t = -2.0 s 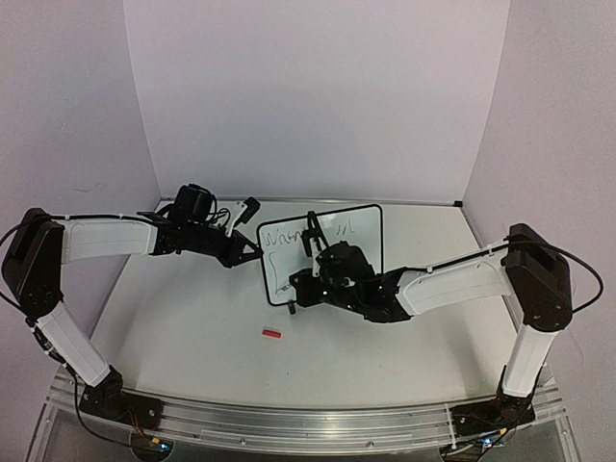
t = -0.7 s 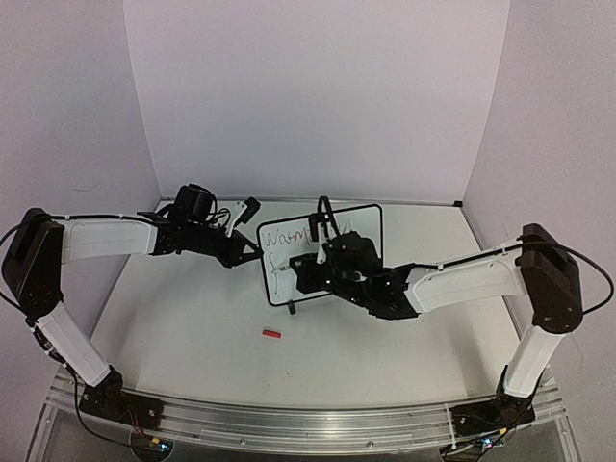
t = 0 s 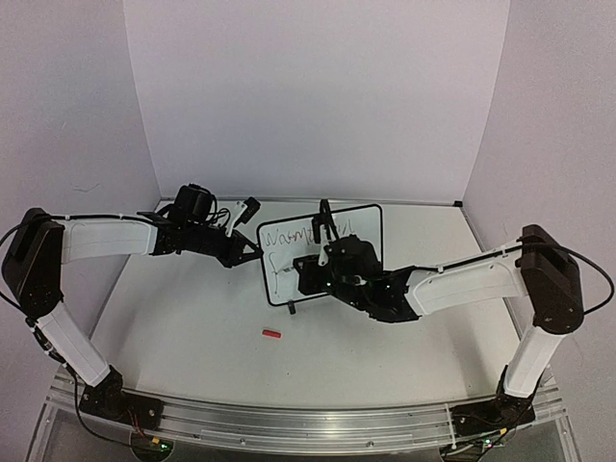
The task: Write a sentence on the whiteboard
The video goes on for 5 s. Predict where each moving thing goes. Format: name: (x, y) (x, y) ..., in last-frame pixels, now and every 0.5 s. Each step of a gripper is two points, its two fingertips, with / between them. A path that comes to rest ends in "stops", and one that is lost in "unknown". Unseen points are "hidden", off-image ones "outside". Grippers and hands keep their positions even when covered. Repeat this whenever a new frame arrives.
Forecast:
whiteboard marker: (294, 267) (297, 269) (305, 264) (306, 271) (299, 272) (297, 270) (302, 259) (309, 271) (312, 273) (314, 272) (316, 259)
right gripper: (294, 262)/(295, 269) (296, 264)/(299, 270) (304, 259)/(307, 266) (305, 267)/(308, 273) (298, 267)/(301, 273) (297, 264)/(300, 271) (302, 254)/(304, 260) (308, 266)/(311, 273) (311, 268)/(314, 275) (314, 268)/(316, 274) (315, 254)/(318, 261)

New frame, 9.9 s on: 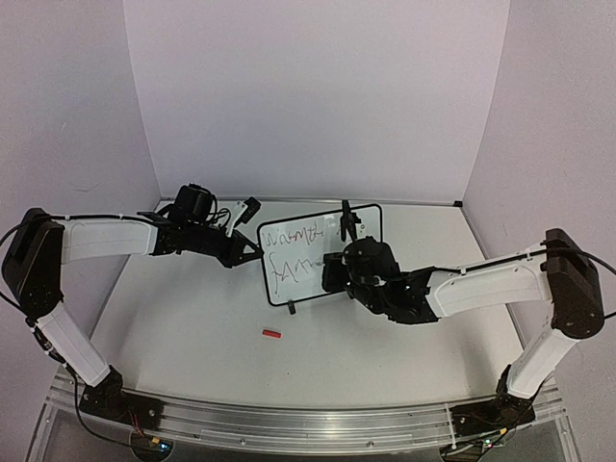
whiteboard marker: (324, 262) (330, 257) (333, 252) (329, 254) (329, 261) (330, 254) (329, 248) (326, 247) (328, 247) (335, 244) (337, 249)
right gripper: (323, 257)/(324, 264) (330, 252)/(331, 259) (333, 247)/(334, 254) (329, 249)/(330, 256) (329, 255)/(330, 262) (330, 248)/(331, 255) (329, 243)/(331, 250) (326, 243)/(327, 249) (328, 242)/(329, 249) (334, 238)/(336, 245) (336, 243)/(337, 250)

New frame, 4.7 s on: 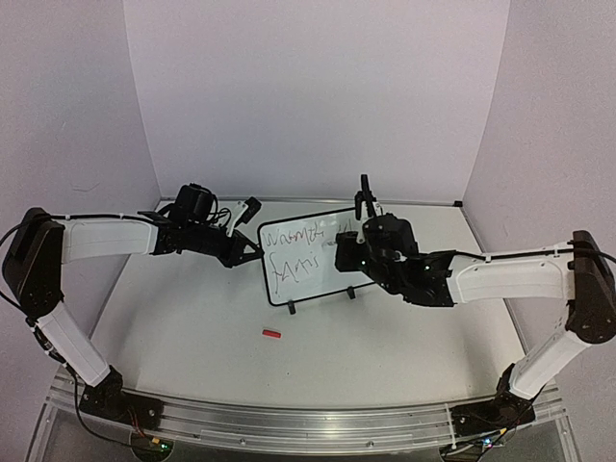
whiteboard marker: (337, 243) (336, 254) (337, 262) (341, 257) (343, 254) (341, 255) (339, 257) (340, 262) (340, 260) (344, 253) (350, 247)
right gripper: (336, 237)/(338, 244) (335, 248)/(337, 255) (336, 256)/(337, 263) (340, 251)/(341, 258) (342, 248)/(344, 255) (341, 249)/(341, 256) (339, 251)/(339, 258) (339, 255)/(339, 263) (340, 254)/(340, 261) (344, 247)/(344, 254) (350, 241)/(351, 248)

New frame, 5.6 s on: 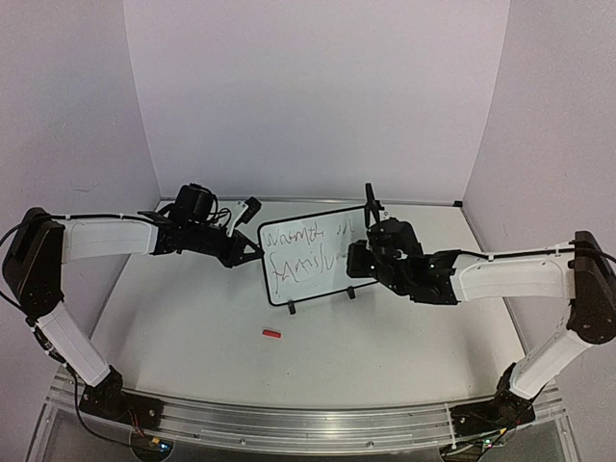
whiteboard marker: (349, 253) (347, 253) (343, 258) (338, 270) (345, 264) (358, 250) (366, 245) (365, 239) (362, 245) (360, 260) (370, 243)
right gripper: (349, 247)/(349, 254) (346, 247)/(347, 254) (342, 252)/(343, 259) (337, 263)/(338, 271) (344, 257)/(346, 265) (357, 244)/(360, 251) (366, 239)/(368, 246) (365, 233)/(367, 240) (362, 240)/(364, 246) (359, 254)/(361, 261) (369, 237)/(371, 244)

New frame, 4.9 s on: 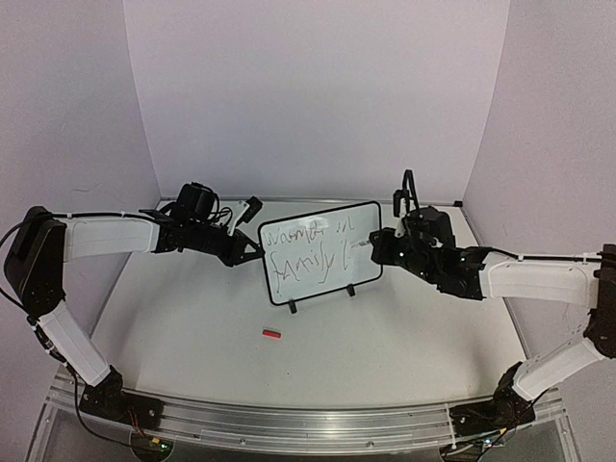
whiteboard marker: (371, 242) (367, 250) (366, 251) (363, 254) (364, 256) (365, 252) (368, 245) (369, 244) (368, 247) (367, 252) (366, 257)
right gripper: (370, 236)/(372, 243) (367, 244)/(368, 251) (365, 245)/(366, 252) (363, 248)/(364, 255) (364, 250)/(365, 257) (364, 246)/(366, 253) (367, 239)/(369, 246) (368, 239)/(370, 245) (367, 241)/(369, 248) (366, 246)/(367, 253) (366, 250)/(366, 258)

